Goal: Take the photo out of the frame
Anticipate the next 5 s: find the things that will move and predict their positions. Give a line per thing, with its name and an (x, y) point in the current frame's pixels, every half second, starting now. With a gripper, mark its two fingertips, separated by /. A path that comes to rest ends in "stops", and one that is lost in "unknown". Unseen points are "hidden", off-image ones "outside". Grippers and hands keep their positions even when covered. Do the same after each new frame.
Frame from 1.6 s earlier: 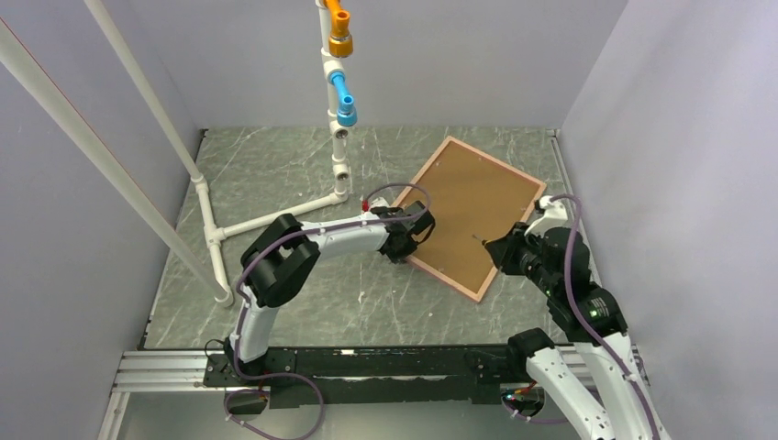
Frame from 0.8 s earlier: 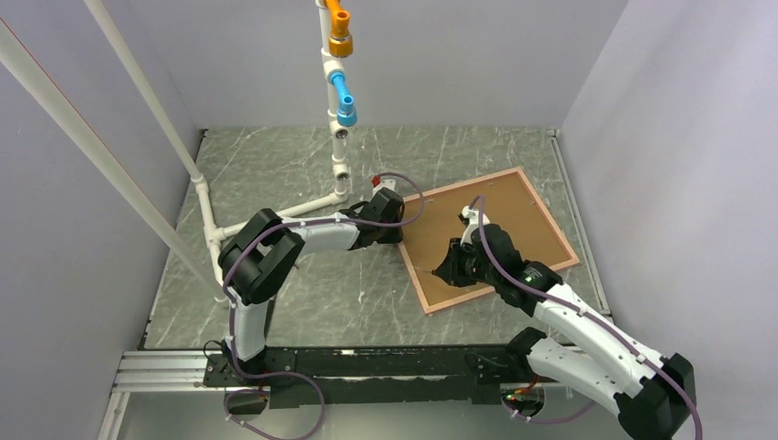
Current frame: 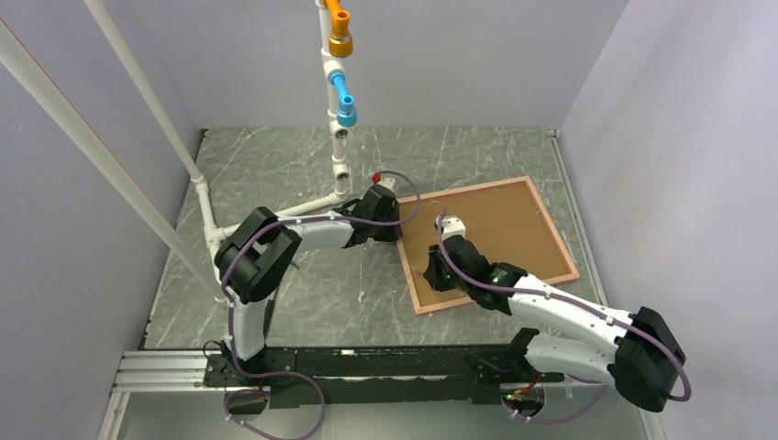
wooden picture frame with brown backing: (478, 242) (478, 242) (478, 242) (479, 243) (479, 243) (479, 243) (500, 256) (494, 253) (474, 234) (461, 221) (461, 221)
orange-handled screwdriver: (433, 276) (428, 274) (428, 271) (443, 264) (468, 252) stops
robot's left gripper: (396, 236)/(401, 236) (397, 236)/(402, 236) (397, 236)/(402, 236) (398, 236)/(403, 236) (391, 252)/(407, 254) (404, 291)/(420, 294) (415, 288)/(415, 288) (379, 238)/(379, 238) (363, 221)/(372, 224) (370, 240)/(385, 232) (409, 270)/(420, 254)
robot's right gripper: (427, 274)/(431, 273) (422, 272)/(425, 271) (421, 267)/(425, 267) (435, 239)/(439, 239) (463, 247)/(467, 247) stops

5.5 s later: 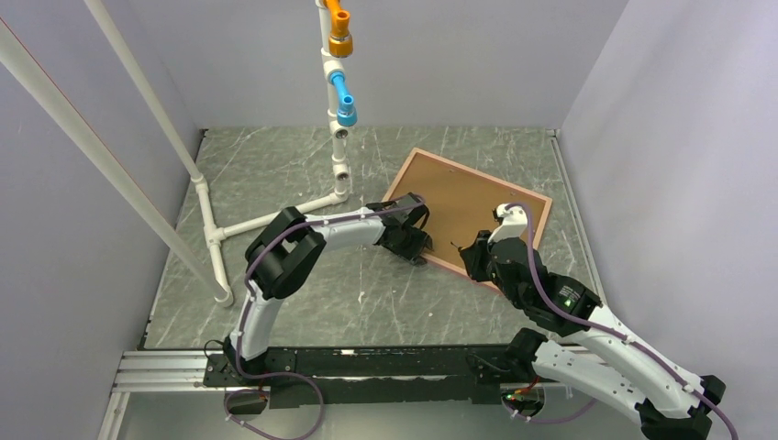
wooden picture frame with brown backing: (462, 220) (466, 230) (464, 237) (462, 245) (461, 252) stops
orange-handled screwdriver: (468, 254) (464, 259) (453, 261) (442, 262) (433, 263) (433, 256) (419, 238) (414, 233) stops
robot's left gripper: (424, 262)/(430, 252) (414, 254)/(414, 254) (402, 243)/(403, 243) (401, 240)/(401, 240) (396, 246)/(407, 244) (397, 254)/(404, 253) stops
robot's right gripper: (464, 251)/(469, 250) (459, 255)/(463, 254) (442, 261)/(447, 260) (432, 257)/(436, 257) (426, 263)/(430, 262) (428, 254)/(432, 253) (412, 235)/(416, 235) (407, 229)/(410, 228) stops

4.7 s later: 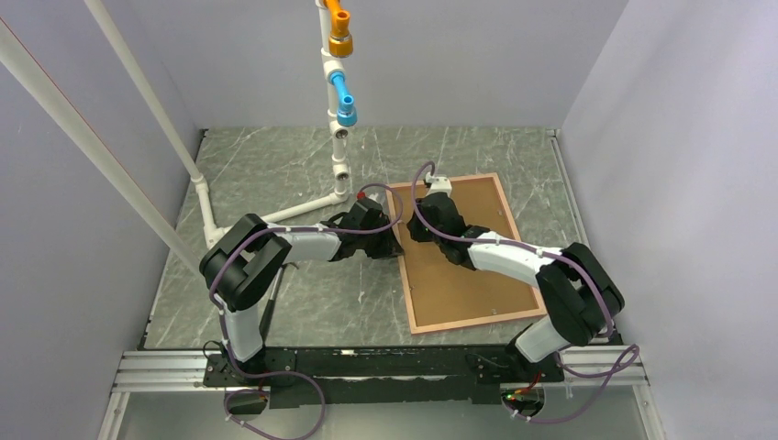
orange-handled screwdriver: (417, 230) (415, 228) (412, 224) (409, 218) (413, 214) (412, 213) stops
robot's right gripper: (410, 224)/(414, 224) (407, 225)/(411, 225) (406, 218)/(409, 218) (401, 214)/(405, 214) (408, 213)/(412, 213) (404, 216)/(407, 216) (402, 217)/(406, 217) (405, 213)/(408, 212) (403, 205)/(407, 204) (402, 212)/(406, 211) (402, 217)/(405, 216)

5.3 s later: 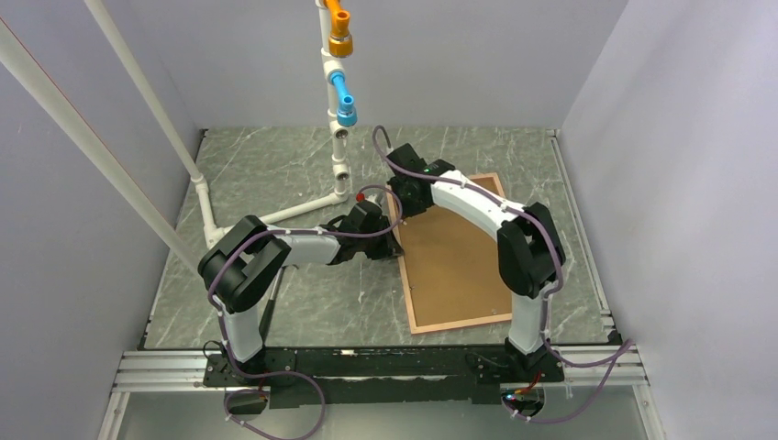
wooden picture frame with brown backing: (461, 252) (461, 252) (461, 252) (461, 252) (461, 252) (461, 252) (461, 252) (461, 253) (458, 245) (456, 235) (452, 230)
orange-handled screwdriver: (408, 210) (418, 246) (418, 265) (419, 271) (419, 273) (430, 279) (459, 263) stops
robot's left gripper: (398, 254)/(402, 253) (398, 254)/(402, 253) (398, 254)/(402, 253) (398, 254)/(402, 253) (398, 254)/(402, 253) (398, 254)/(402, 253) (399, 279)/(412, 278) (409, 306)/(415, 307) (398, 282)/(404, 283) (385, 240)/(389, 245) (359, 223)/(375, 235)
robot's right gripper: (405, 216)/(409, 215) (419, 248)/(423, 247) (414, 272)/(418, 271) (417, 279)/(421, 277) (417, 280)/(421, 278) (429, 287)/(432, 285) (455, 259)/(459, 258) stops

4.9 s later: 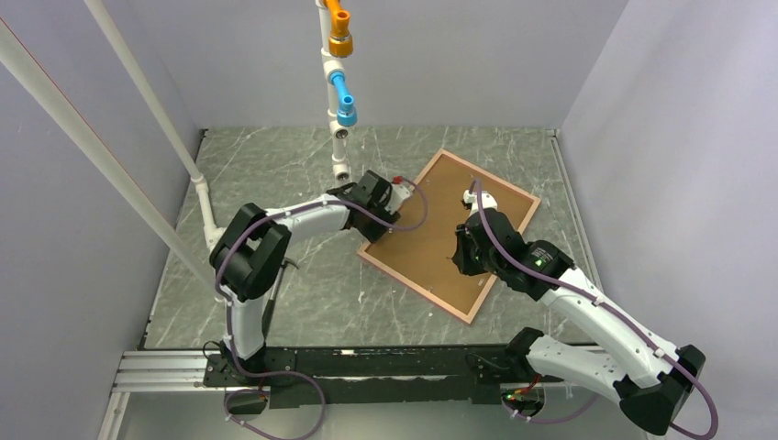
wooden picture frame with brown backing: (452, 230) (450, 231) (450, 231) (451, 230) (461, 233) (472, 257) stops
orange-handled screwdriver: (463, 259) (460, 258) (459, 260) (459, 262) (450, 272) (435, 280) (422, 274) (415, 271) (413, 272) (412, 269) (411, 265)
robot's left gripper: (367, 223)/(378, 236) (342, 256)/(365, 245) (367, 288)/(381, 268) (386, 277)/(394, 266) (392, 262)/(393, 261) (390, 247)/(392, 246) stops
robot's right gripper: (457, 258)/(461, 257) (454, 256)/(459, 255) (454, 258)/(458, 257) (454, 260)/(458, 259) (443, 271)/(447, 270) (428, 280)/(432, 279) (415, 276)/(419, 275) (409, 272)/(413, 271) (408, 273)/(412, 272) (412, 278)/(416, 276) (407, 263)/(411, 261)

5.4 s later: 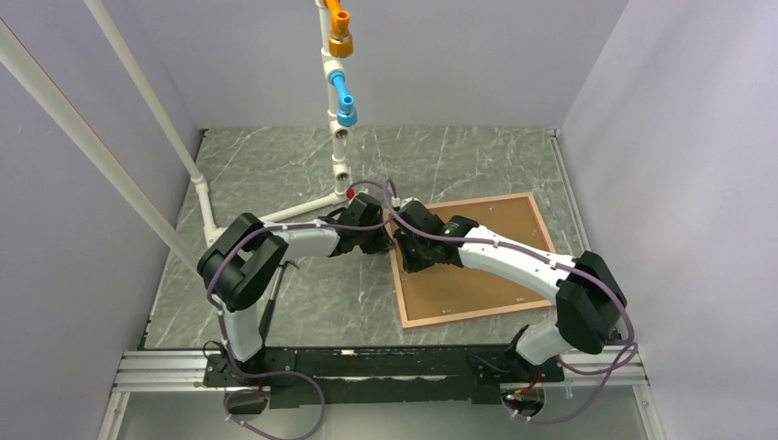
orange-handled screwdriver: (410, 263) (410, 267) (412, 271) (432, 265) (415, 272) (370, 287) (322, 296) (298, 307) (286, 316) (275, 318) (275, 318)
robot's left gripper: (391, 247)/(393, 246) (391, 247)/(393, 246) (391, 247)/(393, 246) (392, 247)/(393, 246) (382, 251)/(397, 247) (342, 265)/(358, 268) (279, 275)/(298, 279) (252, 290)/(273, 292) (255, 292)/(277, 293) (323, 295)/(342, 297) (383, 304)/(403, 322)
robot's right gripper: (406, 266)/(410, 265) (407, 272)/(411, 271) (408, 274)/(412, 273) (423, 270)/(427, 268) (432, 271)/(436, 270) (364, 284)/(368, 282) (312, 291)/(317, 290) (290, 296)/(295, 294) (312, 306)/(329, 297) (396, 270)/(423, 266) (440, 251)/(474, 257)

